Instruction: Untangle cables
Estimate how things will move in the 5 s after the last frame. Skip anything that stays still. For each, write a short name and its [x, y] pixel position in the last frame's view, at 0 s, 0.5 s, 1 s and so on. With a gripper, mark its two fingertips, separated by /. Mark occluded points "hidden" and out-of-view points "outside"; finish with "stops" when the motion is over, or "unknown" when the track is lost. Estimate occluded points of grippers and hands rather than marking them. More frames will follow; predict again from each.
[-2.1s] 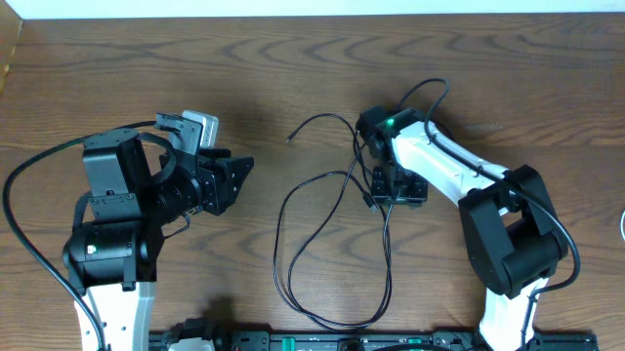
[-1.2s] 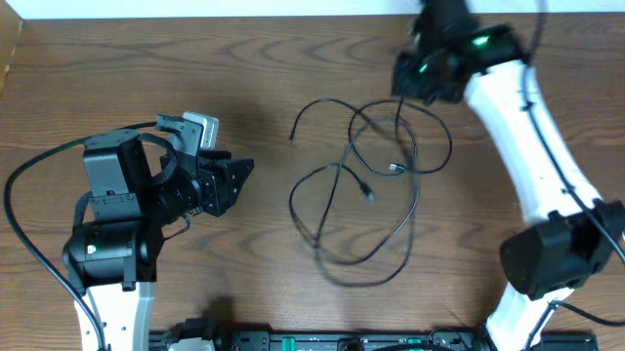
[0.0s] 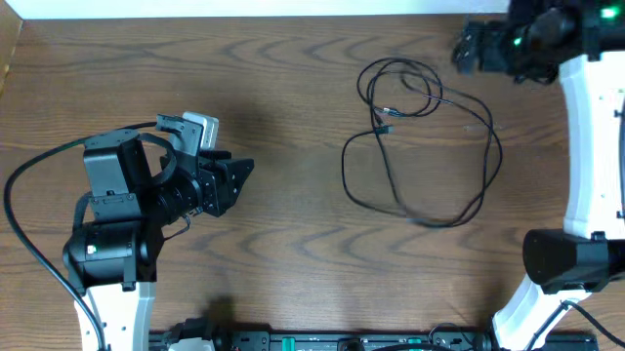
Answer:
short black USB cable: [422, 156] [420, 154] [420, 154] [421, 153] [422, 152] [427, 160] [436, 174] [438, 179] stops
long black cable: [421, 124] [419, 123] [419, 123] [415, 107] [409, 87] [445, 96] [467, 111] [470, 116] [466, 117] stops
robot's left gripper: [232, 154]/[252, 162] [232, 154]/[252, 162] [231, 154]/[251, 163] [231, 156]/[251, 164] [231, 157]/[252, 166] [235, 158]/[255, 167] [254, 150]/[271, 160] [324, 171]/[340, 191] [372, 191]/[391, 216] [393, 220]/[402, 250] [403, 215]/[403, 252]
robot's right gripper: [453, 57]/[507, 61] [382, 141]/[428, 131] [369, 190]/[410, 177] [387, 190]/[387, 190] [388, 76]/[388, 76] [541, 58]/[541, 58] [608, 89]/[608, 89] [593, 88]/[593, 88] [579, 99]/[579, 99] [575, 100]/[575, 100] [564, 100]/[564, 100]

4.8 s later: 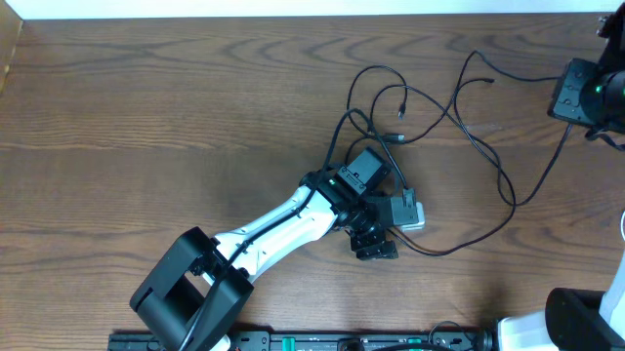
short black USB cable: [438, 179] [438, 179] [438, 179] [422, 166] [330, 109] [274, 111] [247, 112] [260, 118] [277, 125] [294, 133] [311, 103]
long black cable: [462, 117] [461, 117] [461, 117] [461, 116] [455, 113] [454, 127] [454, 133] [457, 142] [460, 143] stops
robot's left gripper: [395, 224]/[397, 257] [402, 216]/[402, 253] [399, 226]/[398, 252] [382, 199]/[382, 201] [258, 115]/[259, 116] [188, 108]/[190, 108] [163, 111]/[165, 112] [195, 120]/[197, 121] [239, 136]/[240, 137] [276, 140]/[277, 141] [259, 121]/[273, 131]
robot's right gripper: [568, 100]/[568, 100] [563, 100]/[563, 100] [562, 100]/[562, 100] [568, 99]/[568, 99] [549, 108]/[549, 108] [536, 163]/[536, 163] [535, 170]/[538, 171] [445, 133]/[491, 138] [353, 146]/[384, 120] [329, 138]/[341, 122] [359, 96]/[359, 96]

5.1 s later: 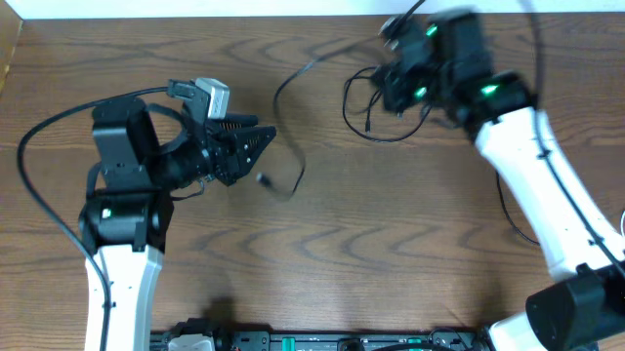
short black USB cable: [314, 96] [508, 57] hidden [603, 179] [617, 217] [601, 261] [594, 307] stops
robot's left gripper: [258, 119]/[274, 129] [261, 129]/[275, 138] [272, 133]/[287, 144] [280, 137]/[293, 148] [280, 139]/[294, 150] [298, 157]/[311, 172] [316, 170]/[329, 188] [290, 153]/[321, 182] [295, 154]/[324, 180] [294, 159]/[323, 185] [295, 159]/[323, 185]
robot's right gripper: [375, 75]/[375, 75] [563, 3]/[563, 3] outside outside outside outside outside [466, 84]/[511, 84] [440, 127]/[479, 123] [435, 132]/[470, 121] [456, 134]/[459, 132]

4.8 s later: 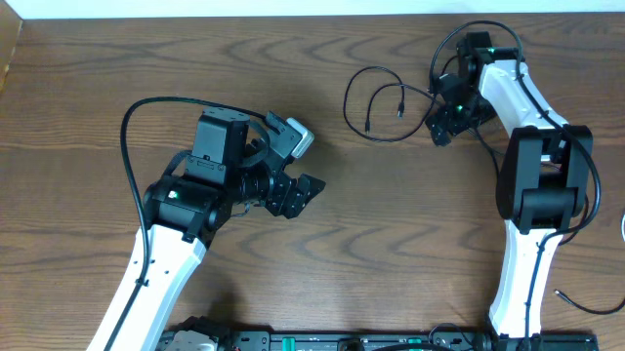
long black cable: [465, 143] [441, 135] [433, 129] [425, 124] [424, 123] [423, 122] [422, 119] [431, 102] [429, 100] [422, 100] [415, 99]
robot's left gripper: [295, 159]/[323, 185] [295, 160]/[323, 186] [296, 160]/[324, 187] [297, 163]/[324, 189] [297, 164]/[324, 191] [296, 164]/[324, 191] [296, 165]/[324, 191] [302, 168]/[328, 195] stops
robot's right gripper: [436, 142]/[471, 123] [430, 128]/[430, 128] [410, 61]/[410, 61] [389, 93]/[407, 88] [388, 100]/[405, 96] [392, 109]/[407, 104] [400, 81]/[400, 81] [481, 21]/[481, 21] [455, 56]/[455, 56] [392, 83]/[412, 77] [382, 96]/[401, 90]

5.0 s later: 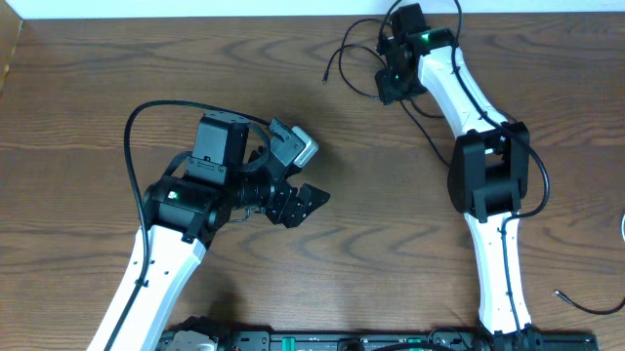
long black cable: [415, 99] [415, 99] [415, 99] [414, 99] [407, 98] [392, 79] [411, 68] [493, 98] [532, 132] [539, 132] [540, 131]
robot's left gripper: [302, 169]/[328, 197] [302, 169]/[327, 197] [302, 169]/[327, 197] [302, 169]/[327, 197] [302, 169]/[327, 197] [302, 169]/[327, 197] [302, 172]/[327, 200] [302, 172]/[327, 200] [302, 172]/[327, 200] [309, 179]/[333, 208] [323, 189]/[345, 220]
robot's right gripper: [382, 96]/[401, 90] [386, 97]/[404, 92] [388, 103]/[404, 98] [390, 101]/[401, 98] [386, 104]/[386, 104] [381, 41]/[381, 41] [452, 1]/[452, 1] outside outside outside outside

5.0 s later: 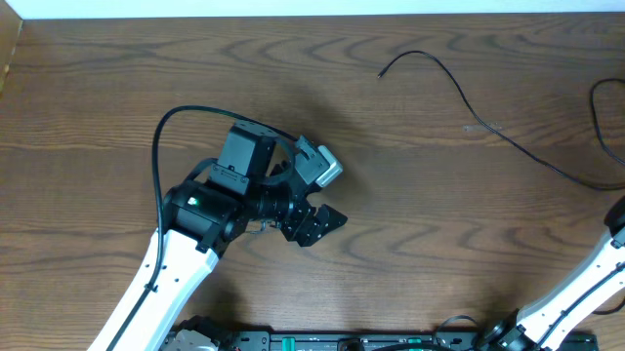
short black USB cable: [594, 307] [594, 307] [594, 307] [594, 307] [594, 307] [594, 307] [594, 307] [597, 316] [601, 326] [605, 337] [605, 339]
long black cable: [540, 131] [543, 132] [544, 133] [544, 133] [544, 133] [544, 133] [544, 133] [561, 135] [583, 138] [604, 141] [614, 118]
robot's left gripper: [323, 189]/[345, 220] [335, 193]/[356, 226] [333, 192]/[355, 225] [328, 188]/[352, 221] stops
robot's right gripper: outside [619, 94]/outside outside [493, 62]/[538, 65] [457, 91]/[499, 86] [468, 114]/[502, 110] [475, 121]/[496, 118] [484, 123]/[485, 122] [530, 128]/[530, 128] outside outside

